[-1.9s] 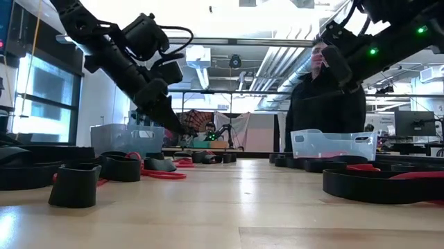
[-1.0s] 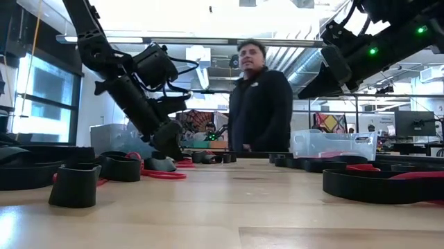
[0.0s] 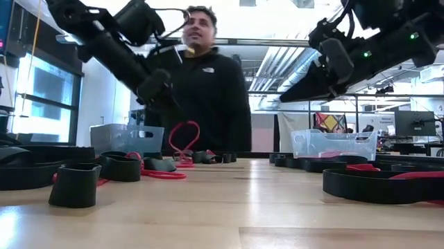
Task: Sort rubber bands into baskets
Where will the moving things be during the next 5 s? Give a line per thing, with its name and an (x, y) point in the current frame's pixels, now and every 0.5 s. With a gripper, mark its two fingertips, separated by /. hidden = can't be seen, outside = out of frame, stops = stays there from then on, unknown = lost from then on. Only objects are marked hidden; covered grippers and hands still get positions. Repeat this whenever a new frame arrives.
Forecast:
red rubber band: (184, 142) (192, 131) (204, 124) (213, 123) (258, 117) (311, 108) (332, 121) (337, 140) (339, 146) (336, 149) (332, 152)
robot's left gripper: (187, 121)/(187, 121) (200, 98)/(200, 98) (206, 82)/(206, 82) (206, 80)/(206, 80) (205, 86)/(207, 82) (215, 96)/(215, 92) (219, 102)/(220, 98) (218, 104)/(219, 100) (217, 105)/(218, 101) (217, 105)/(218, 102) (215, 108)/(216, 105)
robot's right gripper: (280, 99)/(281, 99) (241, 93)/(246, 97) (205, 98)/(211, 101) (213, 99)/(213, 99) (240, 87)/(240, 87) (300, 73)/(300, 73) (324, 97)/(324, 97) (331, 121)/(331, 121) (339, 141)/(342, 140) (334, 122)/(341, 121) (333, 118)/(333, 118)

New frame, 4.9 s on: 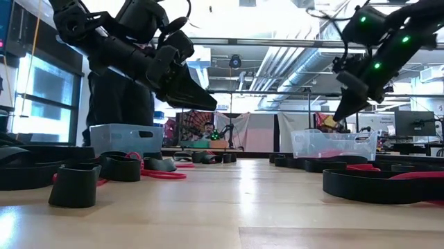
red rubber band: (359, 167) (359, 167) (359, 167) (359, 167) (354, 163) (337, 148) (330, 144) (332, 149) (333, 154) (334, 158) (334, 158)
red rubber band with white tag: (364, 169) (364, 169) (364, 169) (364, 169) (361, 167) (347, 159) (341, 155) (342, 158) (342, 160) stops
robot's right gripper: (334, 120)/(335, 120) (335, 114)/(335, 114) (341, 140)/(341, 142) (337, 165)/(337, 164) (335, 161)/(335, 161) (331, 127)/(331, 127) (320, 135)/(319, 136) (326, 144)/(324, 144) (321, 151)/(319, 149) (326, 153)/(324, 151) (321, 141)/(321, 141)

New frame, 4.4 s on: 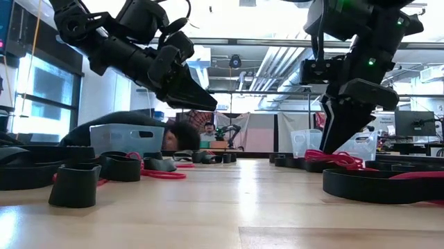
red rubber band: (334, 158) (334, 158) (334, 158) (334, 158) (334, 158) (331, 143) (332, 132) (328, 115) (318, 96) (316, 93) (321, 112)
robot's left gripper: (215, 109)/(216, 105) (215, 109)/(216, 105) (212, 114)/(213, 111) stops
robot's right gripper: (326, 153)/(323, 151) (321, 147)/(321, 147) (312, 112)/(312, 112) (320, 146)/(319, 143) (324, 162)/(324, 162) (318, 128)/(318, 128) (318, 111)/(318, 111) (320, 95)/(320, 95) (309, 60)/(309, 60) (316, 59)/(316, 59) (329, 74)/(329, 74)

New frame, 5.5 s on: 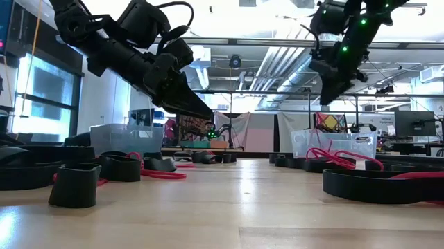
red rubber band: (321, 133) (322, 141) (322, 147) (321, 139) (323, 129) (327, 136) (329, 143) (329, 151) stops
robot's left gripper: (210, 117)/(211, 114) (210, 118)/(211, 115) (210, 118)/(210, 115) (210, 118)/(210, 115) (210, 118)/(210, 115) (210, 118)/(210, 115) (210, 118)/(210, 115) (206, 114)/(207, 111) (164, 124)/(162, 122) (162, 138)/(161, 138) (169, 154)/(166, 157)
robot's right gripper: (322, 105)/(324, 105) (319, 129)/(329, 128) (316, 147)/(322, 145) (312, 127)/(313, 127) (323, 99)/(323, 99) (331, 113)/(331, 113) (331, 133)/(333, 132) (325, 113)/(327, 112) (310, 99)/(310, 99) (310, 85)/(310, 85) (307, 79)/(307, 79)

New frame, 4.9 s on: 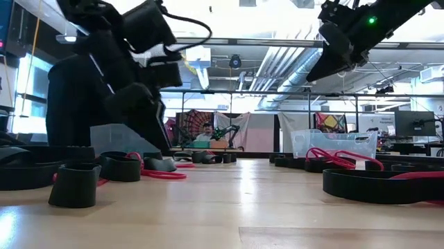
red rubber band: (176, 166) (176, 166) (178, 155) (193, 138) (209, 132) (230, 126) (254, 120) (288, 119) (323, 118) (326, 137) (328, 146)
robot's left gripper: (170, 149)/(168, 151) (164, 165)/(161, 168) (177, 145)/(177, 145) (201, 113)/(201, 113) (215, 98)/(215, 98) (224, 87)/(224, 86) (227, 79)/(229, 78) (225, 84)/(225, 81) (228, 81)/(227, 77) (229, 81)/(228, 77) (216, 96)/(214, 94)
robot's right gripper: (308, 79)/(308, 79) (307, 79)/(307, 79) (291, 84)/(292, 84) (241, 100)/(244, 99) (228, 96)/(231, 96) (229, 98)/(229, 98) (254, 81)/(254, 81) (300, 69)/(300, 69) (327, 89)/(327, 89) (330, 127)/(330, 127) (325, 129)/(330, 126)

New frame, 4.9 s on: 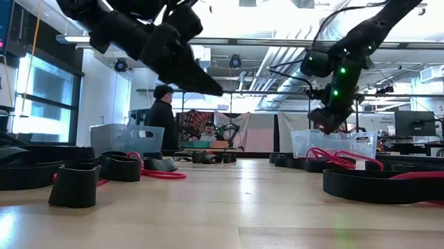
red rubber band: (139, 164) (139, 164) (139, 164) (139, 164) (142, 161) (169, 137) (218, 106) (224, 96) (242, 95) (283, 99) (317, 119)
robot's left gripper: (223, 93)/(222, 90) (173, 107)/(168, 105) (161, 151)/(155, 153) (151, 169)/(145, 172) (153, 166)/(152, 166) (184, 121)/(184, 121) (216, 90)/(216, 90) (220, 82)/(220, 82) (219, 84)/(219, 83) (217, 94)/(216, 90) (211, 101)/(211, 98)
robot's right gripper: (327, 134)/(331, 131) (309, 111)/(310, 110) (292, 106)/(292, 106) (288, 103)/(288, 103) (285, 100)/(285, 100) (273, 103)/(273, 103) (244, 101)/(247, 102) (223, 95)/(227, 96) (238, 90)/(238, 90) (283, 87)/(283, 87) (321, 110)/(321, 110)

